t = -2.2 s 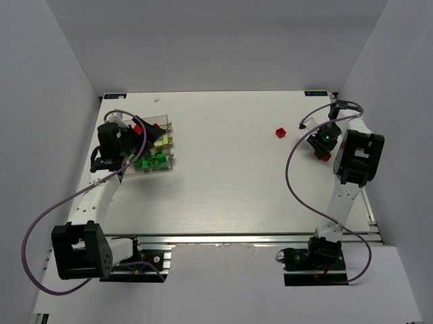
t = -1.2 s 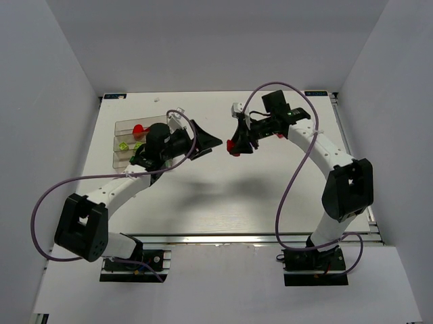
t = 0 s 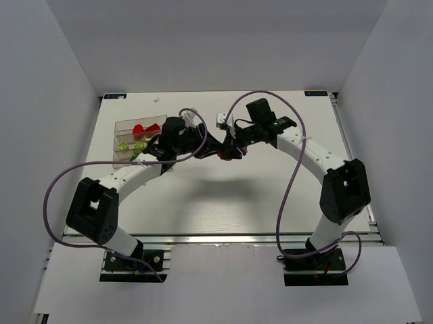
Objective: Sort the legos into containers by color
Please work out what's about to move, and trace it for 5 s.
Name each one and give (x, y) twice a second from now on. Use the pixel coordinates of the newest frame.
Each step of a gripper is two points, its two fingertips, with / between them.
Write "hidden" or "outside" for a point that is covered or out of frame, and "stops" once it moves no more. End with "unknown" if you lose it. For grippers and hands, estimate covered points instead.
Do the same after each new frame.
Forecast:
larger red lego brick: (225, 155) (226, 155) (225, 157) (186, 138) (160, 124) (152, 125) (154, 130) (154, 130) (154, 130) hidden hidden
robot's left gripper: (221, 150)/(225, 147) (222, 150)/(226, 148) (222, 152)/(226, 150) (185, 136)/(190, 134) (152, 120)/(157, 117) (143, 121)/(150, 116) (136, 122)/(149, 113) (142, 132)/(154, 122) (147, 138)/(157, 127) (152, 134)/(161, 123) (196, 142)/(204, 134)
robot's right gripper: (220, 157)/(220, 150) (221, 157)/(221, 150) (219, 158)/(220, 146) (225, 169)/(227, 154) (231, 161)/(231, 161) (239, 156)/(245, 143) (251, 140)/(267, 132) (271, 130)/(285, 125) (274, 132)/(286, 128) (277, 134)/(283, 131) (268, 139)/(272, 135)

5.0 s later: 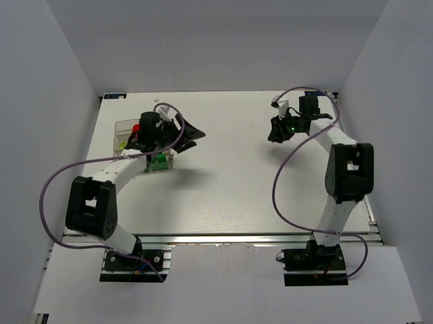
small red lego cube: hidden (247, 144) (241, 153) (239, 151) (238, 149) (237, 147) hidden hidden hidden hidden (127, 129)
robot's left gripper: (196, 142)/(204, 134) (221, 148)/(229, 141) (230, 148)/(237, 142) (235, 146)/(240, 142) (236, 146)/(241, 142) (235, 148)/(241, 143) (237, 147)/(240, 144) (237, 147)/(240, 145) (187, 135)/(191, 132) (136, 124)/(141, 121) (120, 128)/(129, 123)
robot's right gripper: (268, 139)/(272, 135) (244, 148)/(244, 141) (237, 158)/(237, 151) (235, 155)/(236, 148) (234, 154)/(235, 147) (234, 149)/(236, 142) (234, 149)/(236, 142) (232, 151)/(238, 133) (235, 158)/(241, 140) stops

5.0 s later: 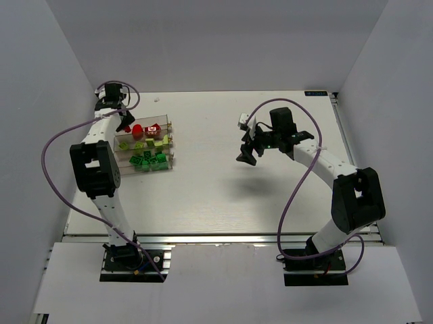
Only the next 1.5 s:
robot's left gripper: (121, 128)/(128, 124) (117, 129)/(130, 120) (127, 129)/(143, 117) (141, 136)/(155, 126)
robot's right gripper: (236, 158)/(241, 141) (236, 158)/(242, 140) (243, 140)/(256, 127) (272, 124)/(289, 119)

